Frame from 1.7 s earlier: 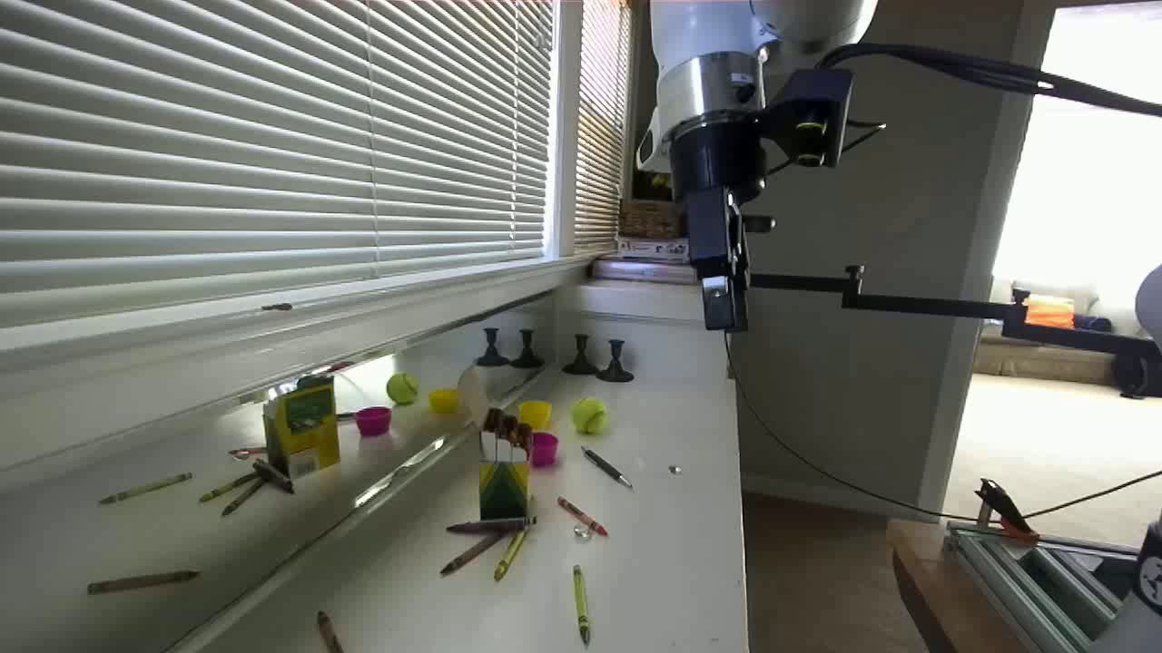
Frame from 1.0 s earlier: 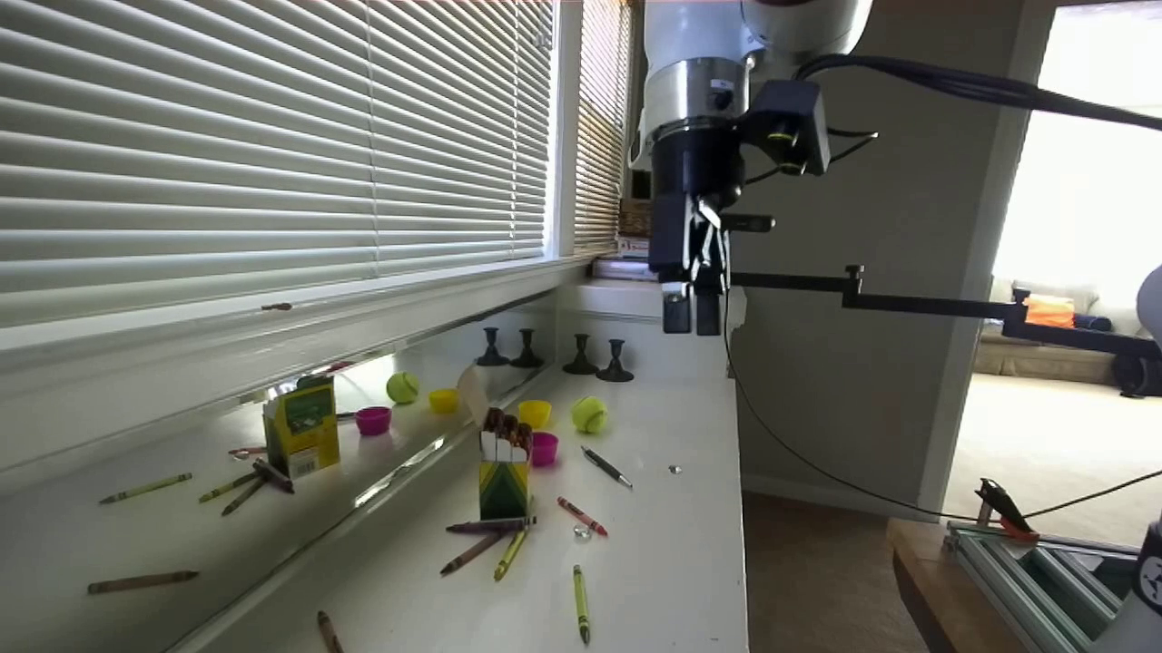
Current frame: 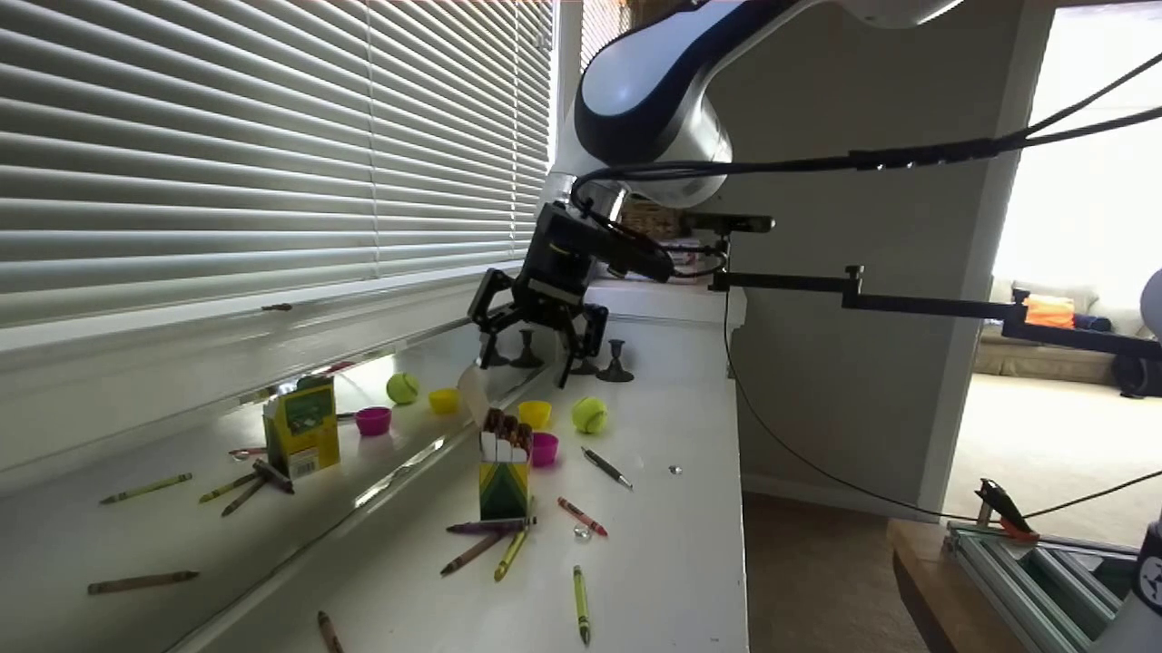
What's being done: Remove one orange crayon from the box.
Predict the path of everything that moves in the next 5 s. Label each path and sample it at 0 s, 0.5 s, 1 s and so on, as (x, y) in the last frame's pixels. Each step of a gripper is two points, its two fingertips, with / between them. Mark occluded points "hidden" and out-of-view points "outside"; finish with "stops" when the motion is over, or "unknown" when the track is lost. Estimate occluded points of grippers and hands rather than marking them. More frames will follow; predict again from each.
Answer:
gripper: (556, 385)/(486, 368) (553, 389)/(483, 372) (557, 389)/(489, 374) (547, 401)/(488, 387) (531, 410)/(479, 398) (514, 425)/(479, 418) (507, 421)/(479, 415) (515, 416)/(488, 410) (515, 421)/(498, 418) (520, 426)/(499, 422) (510, 424)/(492, 421)

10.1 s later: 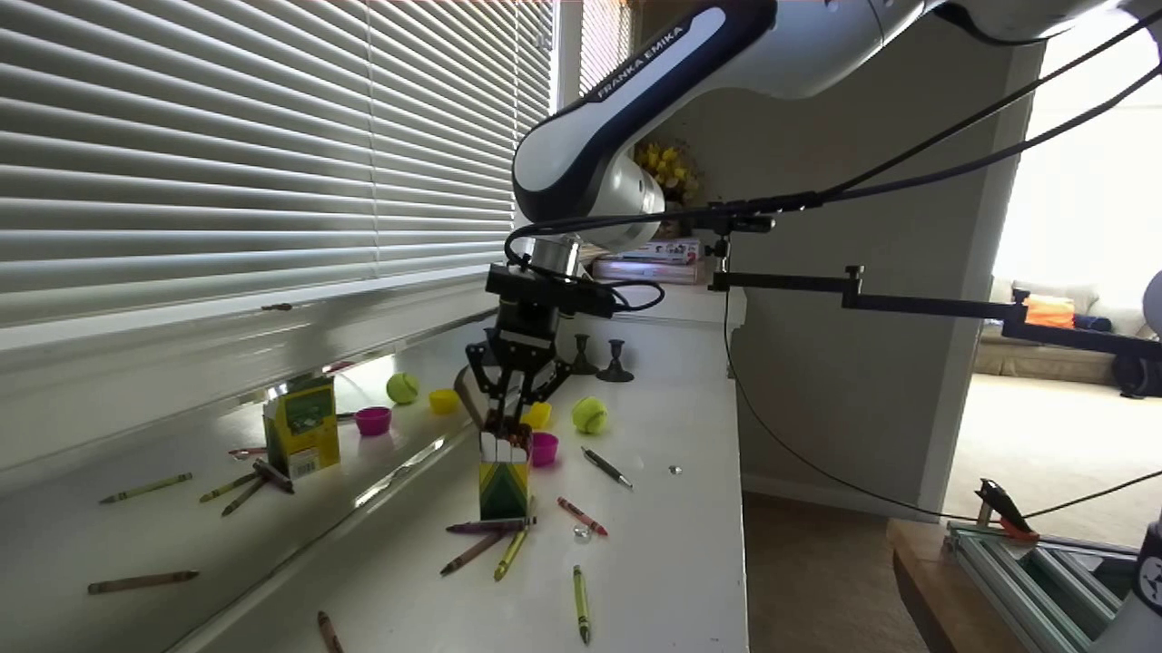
gripper: (514, 432)/(499, 430) (513, 430)/(498, 428) (511, 429)/(498, 427) (509, 426)/(494, 424) (509, 424)/(495, 422) (510, 426)/(496, 424) (510, 430)/(494, 428) (501, 427)/(497, 427) (499, 426)/(498, 426) (491, 409)/(491, 409) (499, 406)/(497, 406)

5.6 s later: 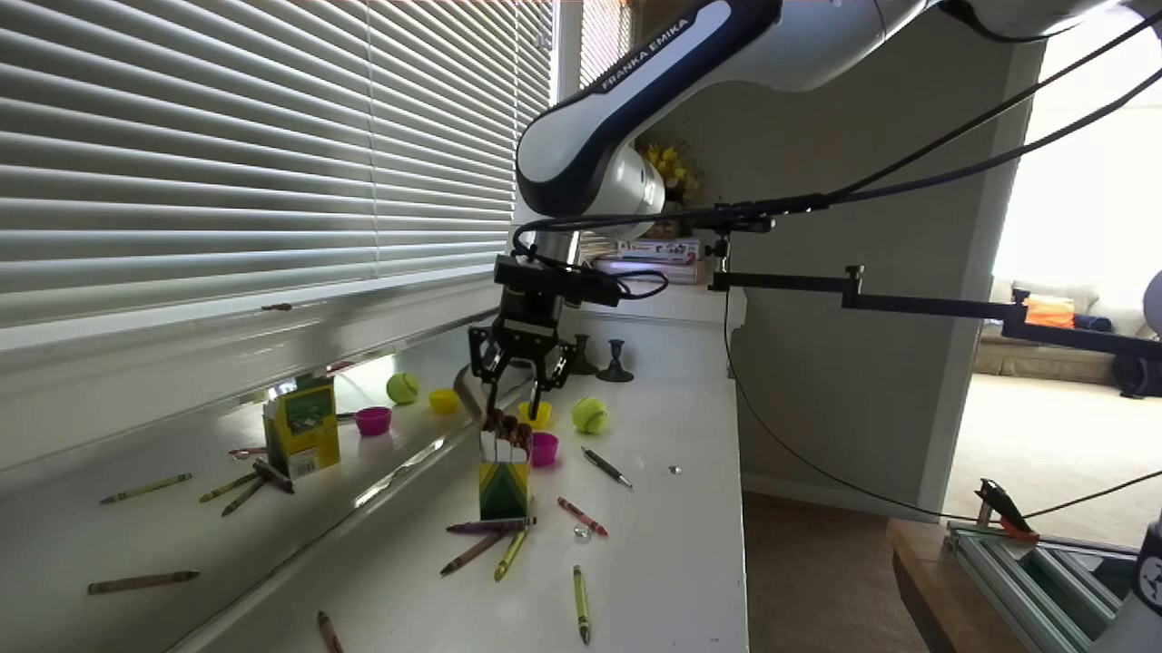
orange crayon: (512, 459) (512, 459) (512, 459) (512, 459) (512, 459) (512, 459) (512, 459) (512, 458) (507, 444) (496, 390) (490, 337)
gripper: (531, 418)/(493, 413) (536, 427)/(497, 424) (529, 429)/(505, 426) (526, 429)/(509, 427) (528, 431)/(509, 430) (523, 436)/(516, 435) (524, 436)/(514, 436) (518, 434)/(515, 434) (514, 417)/(511, 417) (498, 357)/(496, 356) (502, 307)/(500, 306)

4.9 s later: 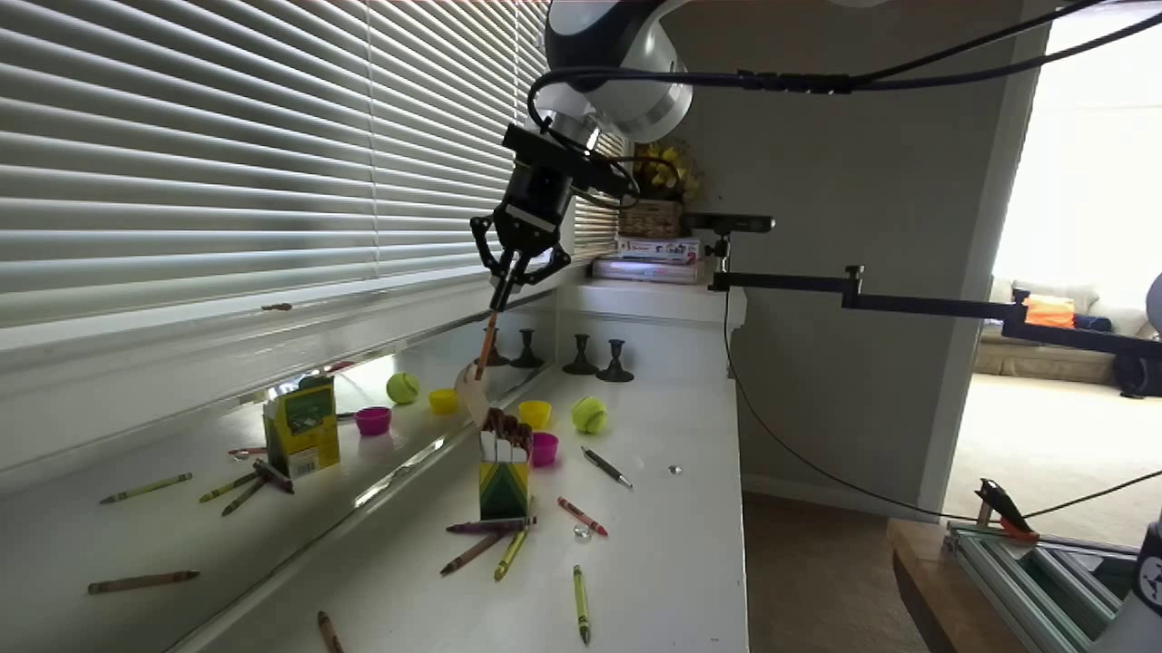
orange crayon: (487, 343) (527, 335) (556, 346) (572, 416) (574, 504) (557, 546) (536, 567) (522, 568) stops
gripper: (499, 311)/(496, 310) (538, 303)/(536, 302) (564, 307)/(561, 306) (575, 370)/(572, 370) (572, 454)/(568, 454) (559, 497)/(555, 497) (538, 523)/(535, 524) (520, 514)/(517, 514) (547, 522)/(523, 523) (587, 464)/(524, 471) (600, 380)/(541, 392)

